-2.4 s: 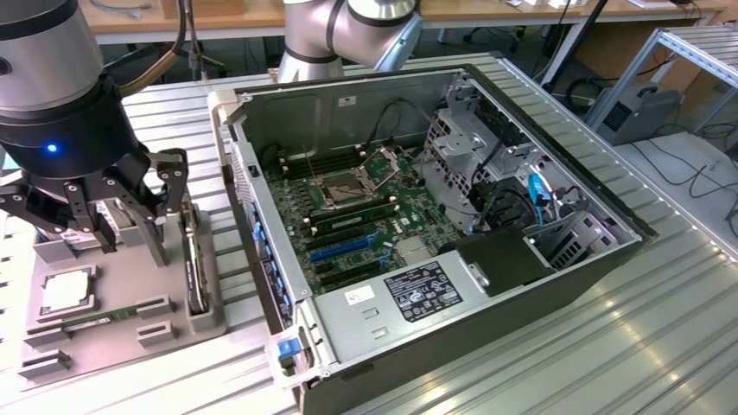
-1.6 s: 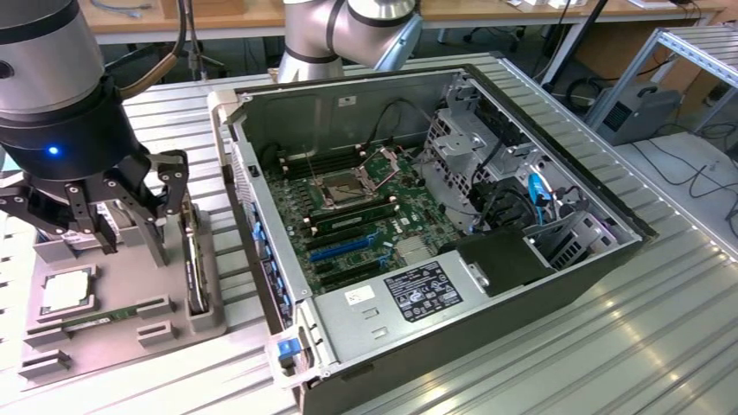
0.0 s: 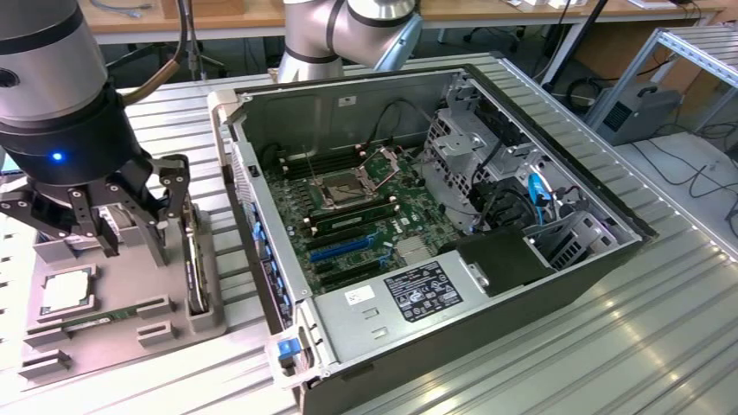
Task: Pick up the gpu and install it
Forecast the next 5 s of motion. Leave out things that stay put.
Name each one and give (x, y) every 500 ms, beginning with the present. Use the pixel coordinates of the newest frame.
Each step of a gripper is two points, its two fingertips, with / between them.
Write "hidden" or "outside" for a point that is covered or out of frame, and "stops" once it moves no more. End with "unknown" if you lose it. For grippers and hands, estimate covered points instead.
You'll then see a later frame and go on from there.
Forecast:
gripper: (159, 240)/(116, 249) (159, 242)/(116, 250) (160, 243)/(117, 251) (160, 244)/(118, 252) (162, 248)/(120, 256) (164, 253)/(123, 261) stops

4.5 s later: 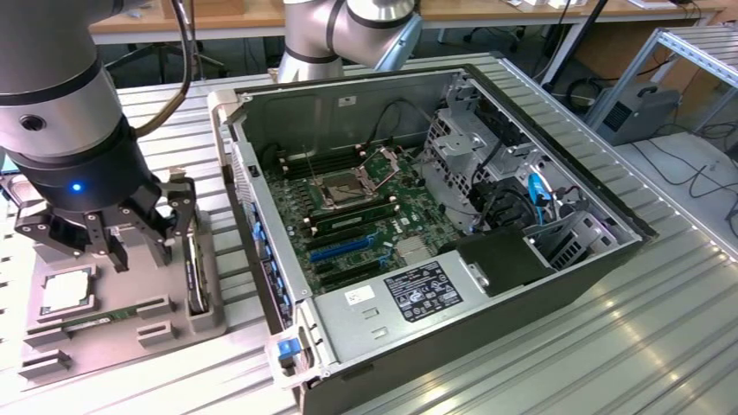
gripper: (166, 256)/(125, 264) (166, 257)/(126, 265) (166, 257)/(126, 266) (168, 258)/(128, 267) (172, 258)/(132, 266) (176, 257)/(136, 265) (179, 256)/(140, 264) stops

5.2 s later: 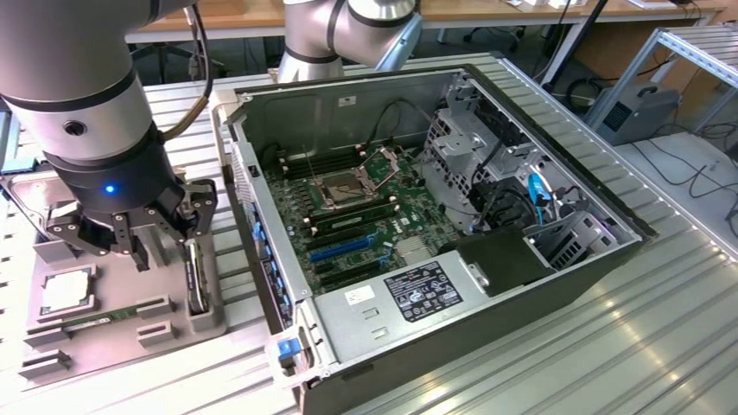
gripper: (185, 255)/(146, 264) (186, 255)/(148, 263) (188, 255)/(149, 263) (189, 255)/(151, 263) (191, 255)/(153, 263) (193, 255)/(154, 263) (194, 255)/(156, 263) (195, 255)/(158, 263) (196, 254)/(159, 262) (198, 250)/(161, 258) (200, 249)/(163, 257)

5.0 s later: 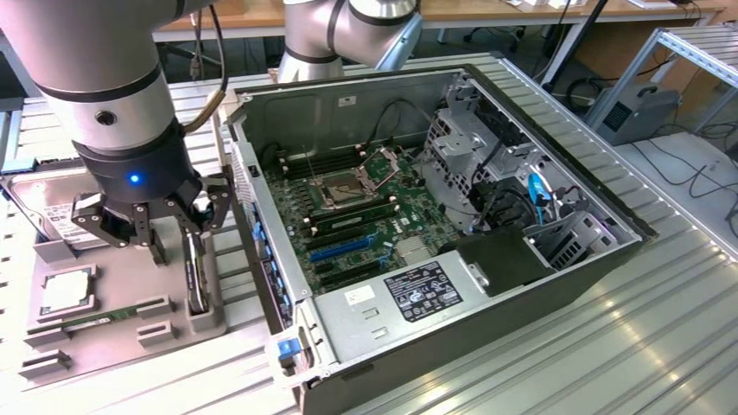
gripper: (200, 249)/(163, 257) (202, 248)/(165, 255) (204, 246)/(167, 254) (206, 244)/(170, 252) (207, 242)/(171, 250) (207, 240)/(171, 247) (207, 238)/(172, 245) (208, 238)/(173, 245) (205, 241)/(169, 249) (204, 244)/(169, 251) (205, 248)/(171, 255)

